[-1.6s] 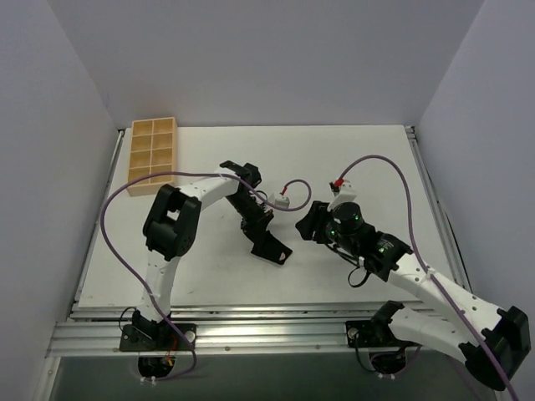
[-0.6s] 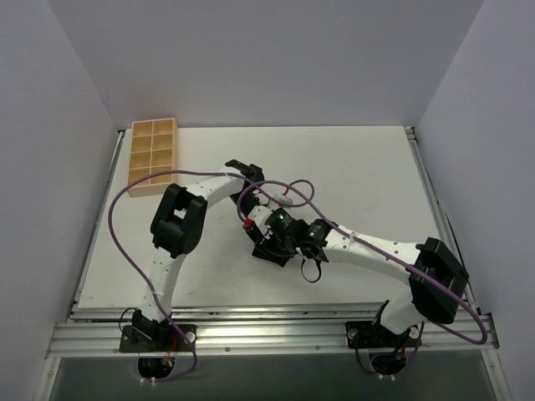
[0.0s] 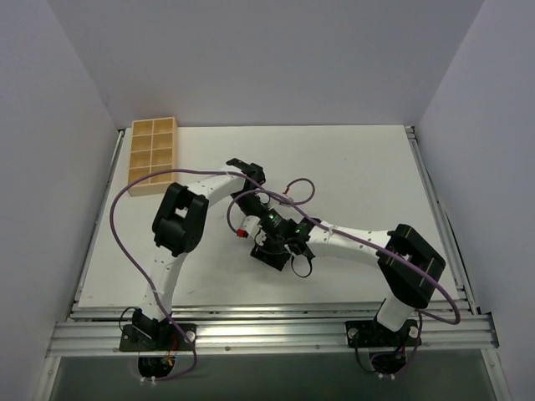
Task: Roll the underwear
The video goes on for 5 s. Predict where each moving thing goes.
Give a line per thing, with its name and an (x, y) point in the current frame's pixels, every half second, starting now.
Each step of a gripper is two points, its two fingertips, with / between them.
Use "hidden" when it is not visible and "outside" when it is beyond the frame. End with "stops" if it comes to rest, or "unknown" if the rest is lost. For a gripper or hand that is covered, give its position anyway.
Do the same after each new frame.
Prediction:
black underwear: (267, 245) (266, 242) (264, 237) (263, 233) (265, 233) (260, 234) (261, 236) (262, 237) (262, 238) (261, 240) (256, 242)
robot's left gripper: (264, 247)/(265, 249) (264, 247)/(265, 249) (260, 238)/(261, 239) (248, 219)/(253, 220) (231, 187)/(240, 190) (238, 213)/(242, 214) (250, 229)/(255, 229) (256, 229)/(261, 230) (260, 231)/(265, 232) (247, 234)/(250, 234) (243, 228)/(243, 228)
robot's right gripper: (272, 262)/(278, 247) (272, 256)/(277, 243) (269, 247)/(271, 244) (263, 240)/(266, 238) (258, 238)/(260, 237) (254, 239)/(256, 238) (254, 242)/(256, 241) (254, 242)/(258, 241) (259, 244)/(263, 244) (258, 247)/(260, 246) (254, 249)/(256, 249)

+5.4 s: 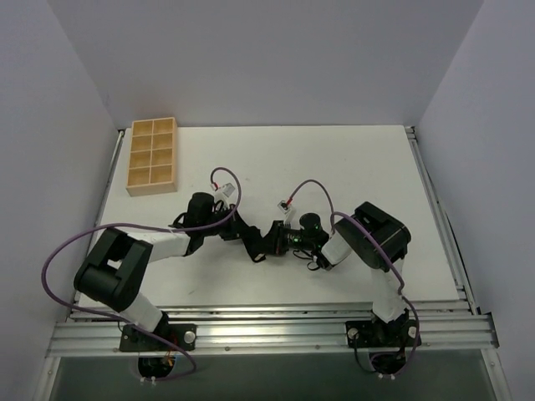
robot's left gripper: (255, 233)/(255, 233) (264, 232)/(264, 232) (267, 232)/(267, 232) (266, 232)/(266, 232) (267, 233)/(267, 233) (267, 233)/(267, 233) (267, 235)/(267, 235) (267, 238)/(267, 238) stops
robot's right gripper: (253, 250)/(255, 250) (253, 250)/(255, 250) (252, 250)/(260, 249) (263, 244)/(273, 243) (271, 245)/(274, 245) (262, 245)/(263, 245) (261, 254)/(262, 253) (266, 238)/(276, 237) (265, 251)/(276, 250) (254, 258)/(262, 257) (258, 260)/(260, 260)

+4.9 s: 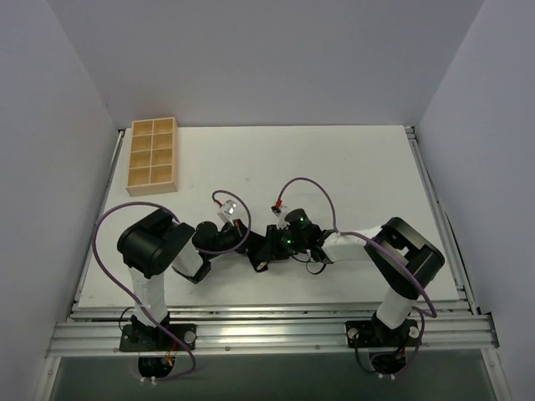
black underwear: (257, 252) (257, 256) (261, 247) (265, 231) (270, 223) (268, 212) (271, 207) (268, 202) (242, 216) (234, 210) (218, 214)
wooden compartment tray: (153, 156) (153, 156) (153, 156) (153, 156) (153, 156) (154, 156) (170, 169) (228, 202) (213, 198) (208, 202) (207, 202)
robot's left gripper: (267, 240)/(267, 240) (263, 219)/(264, 219) (186, 189)/(187, 189) (167, 186)/(170, 185) (146, 176)/(151, 174) (152, 177)/(152, 177) (171, 189)/(171, 189) (223, 226)/(223, 226) (211, 213)/(212, 213) (210, 222)/(211, 222) (186, 219)/(187, 218)
robot's right gripper: (257, 259)/(260, 258) (259, 261)/(261, 261) (262, 256)/(264, 255) (266, 238)/(269, 238) (271, 227)/(274, 227) (270, 216)/(272, 216) (272, 211)/(275, 211) (269, 207)/(271, 207) (241, 221)/(244, 220) (235, 218)/(237, 218) (204, 223)/(207, 222)

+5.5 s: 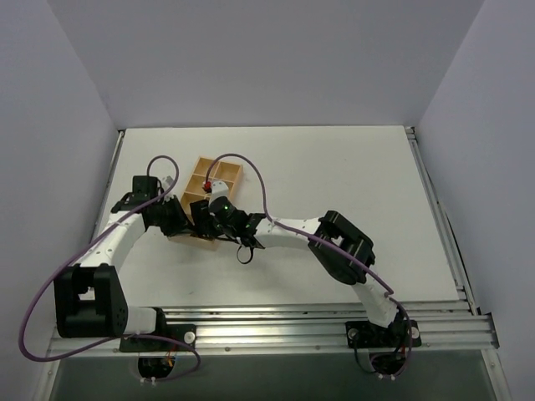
black underwear: (201, 218) (201, 219) (202, 220) (206, 222) (211, 222) stops
robot's left gripper: (195, 230)/(196, 229) (190, 226)/(191, 225) (198, 214)/(199, 213) (206, 215)/(207, 214) (211, 216)/(212, 216) (214, 219)/(215, 218) (213, 220)/(214, 219) (201, 206)/(204, 205) (209, 209)/(212, 208) (236, 224)/(238, 224) (224, 224)/(226, 224)
robot's right gripper: (201, 227)/(204, 226) (202, 228)/(204, 227) (200, 230)/(204, 228) (200, 233)/(210, 228) (207, 234)/(218, 229) (220, 231)/(225, 229) (217, 236)/(218, 235) (216, 235)/(217, 235) (230, 226)/(231, 226) (258, 214)/(259, 214) (269, 211)/(270, 211)

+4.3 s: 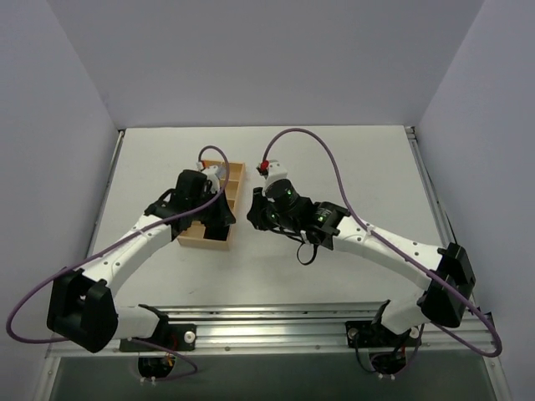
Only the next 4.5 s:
black underwear: (217, 223) (217, 223) (210, 216) (196, 202) (190, 195) (190, 195) (178, 188) (166, 182) hidden hidden
wooden compartment tray: (212, 204) (212, 204) (207, 197) (198, 184) (194, 178) (194, 178) (178, 173) (159, 168) stops
robot's left gripper: (232, 219)/(235, 219) (227, 223)/(229, 223) (219, 216)/(221, 216) (200, 202)/(202, 201) (201, 188)/(205, 188) (217, 188)/(218, 188) (210, 174)/(211, 173) (181, 157)/(183, 156) (196, 168)/(201, 167) (205, 202)/(226, 202)
robot's right gripper: (248, 216)/(250, 215) (269, 211)/(270, 211) (270, 211)/(271, 211) (272, 215)/(273, 215) (282, 219)/(283, 218) (282, 219)/(283, 219) (287, 230)/(288, 230) (286, 233)/(287, 233) (268, 209)/(289, 208) (279, 169)/(311, 173)

